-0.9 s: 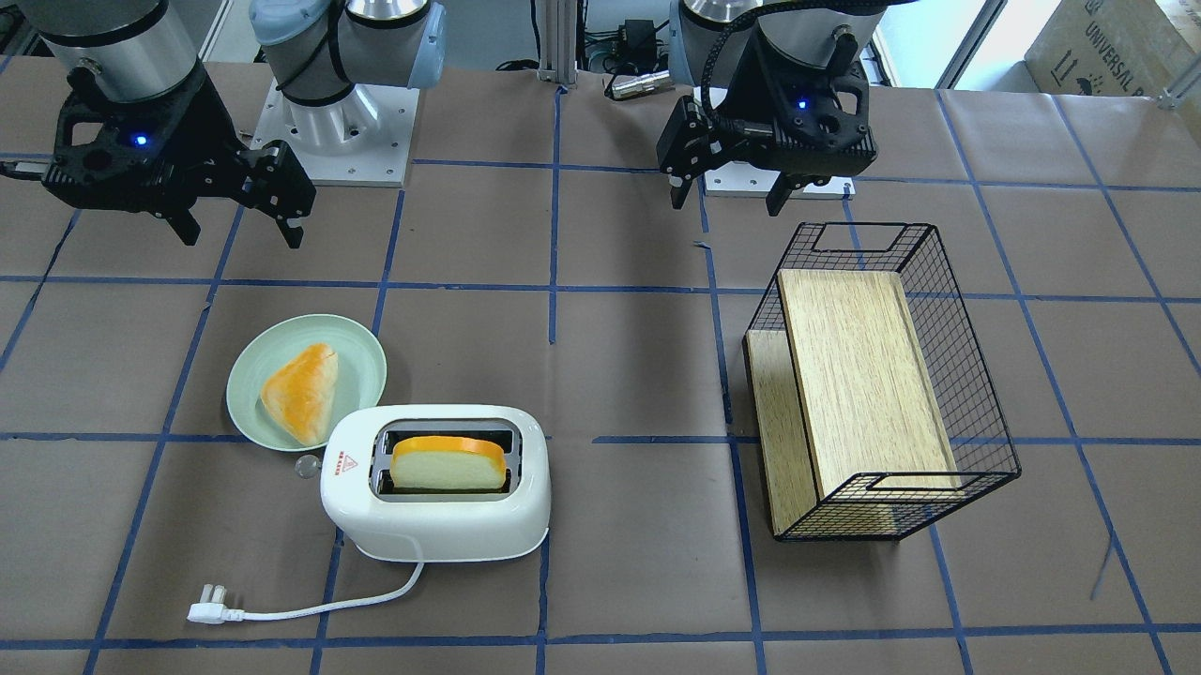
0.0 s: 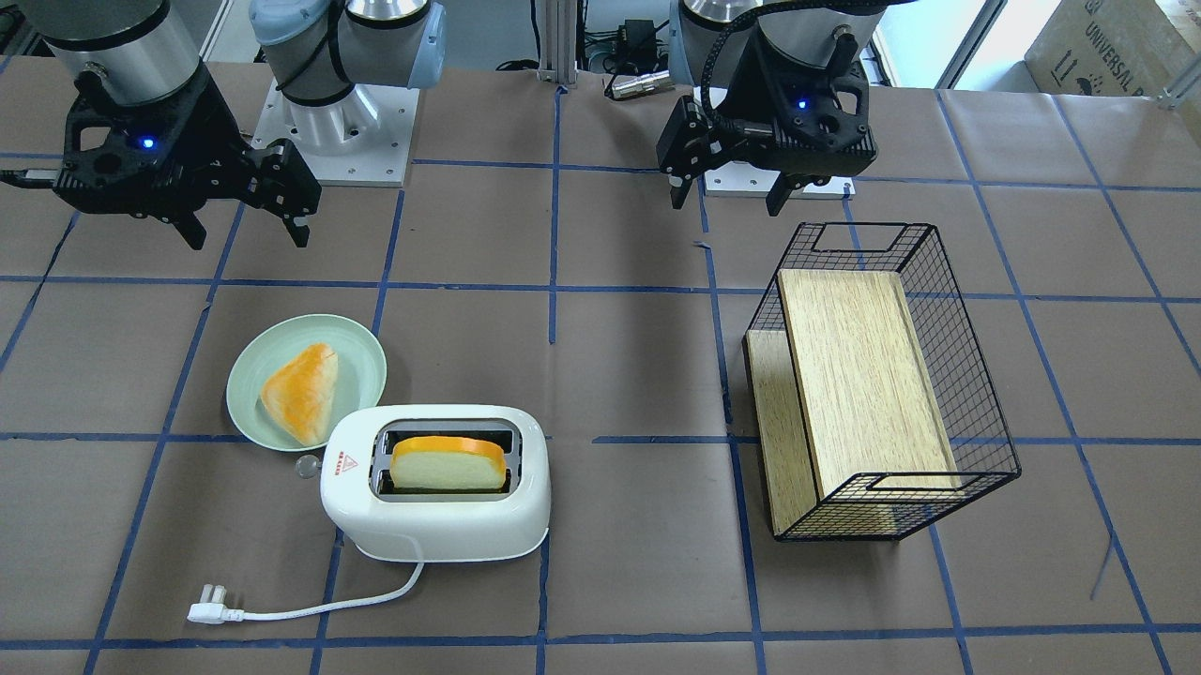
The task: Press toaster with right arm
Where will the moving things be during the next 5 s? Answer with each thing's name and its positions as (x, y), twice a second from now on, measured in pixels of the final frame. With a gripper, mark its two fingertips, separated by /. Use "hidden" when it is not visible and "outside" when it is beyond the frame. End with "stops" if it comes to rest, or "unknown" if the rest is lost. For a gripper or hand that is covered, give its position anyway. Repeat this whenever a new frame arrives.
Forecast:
orange-crusted bread slice: (448, 463) (448, 463) (448, 463) (448, 463) (448, 465) (448, 466) (449, 469) (450, 478) (452, 486) stops
left gripper: (197, 248)/(302, 246) (190, 344)/(287, 303) (223, 389)/(279, 360) (255, 433)/(270, 417) (273, 447)/(285, 434) (290, 461)/(300, 451) (303, 473)/(310, 466) (305, 481)/(312, 474) (307, 490)/(314, 482) stops

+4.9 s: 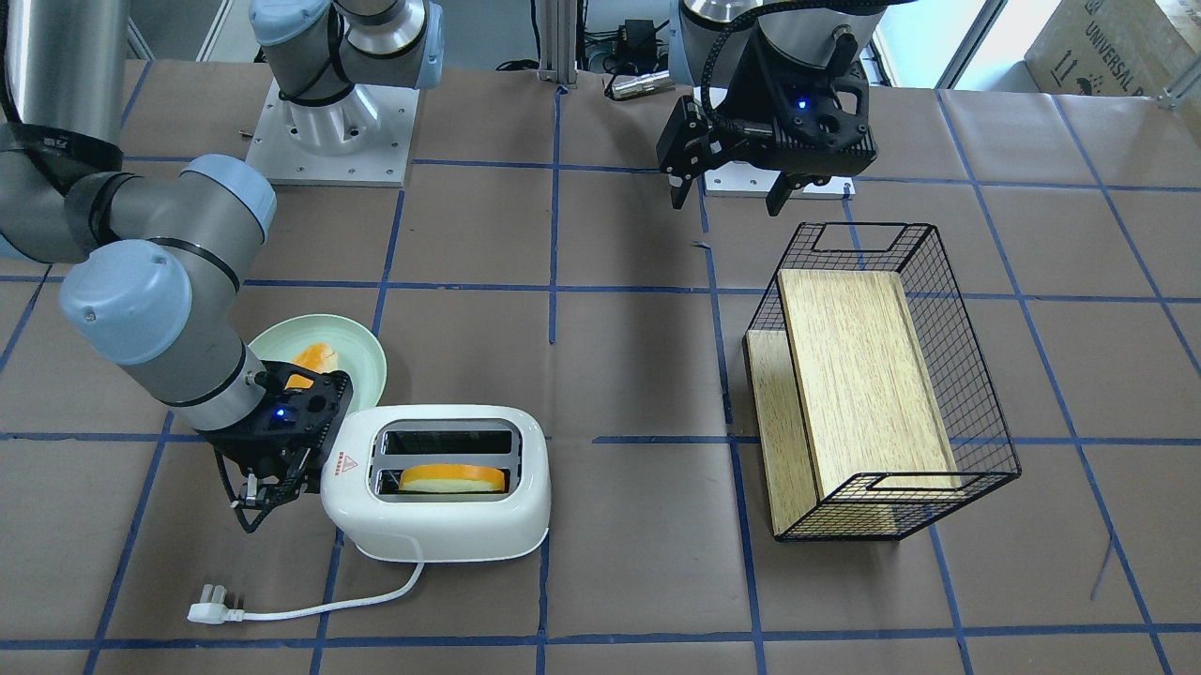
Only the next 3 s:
orange-crusted bread slice: (452, 491) (451, 481) (449, 470) stops
left gripper: (308, 493)/(315, 486) (295, 490)/(303, 479) (281, 486)/(290, 472) (265, 466)/(282, 438) (241, 399)/(286, 347) (229, 315)/(302, 281) (217, 232)/(317, 216)

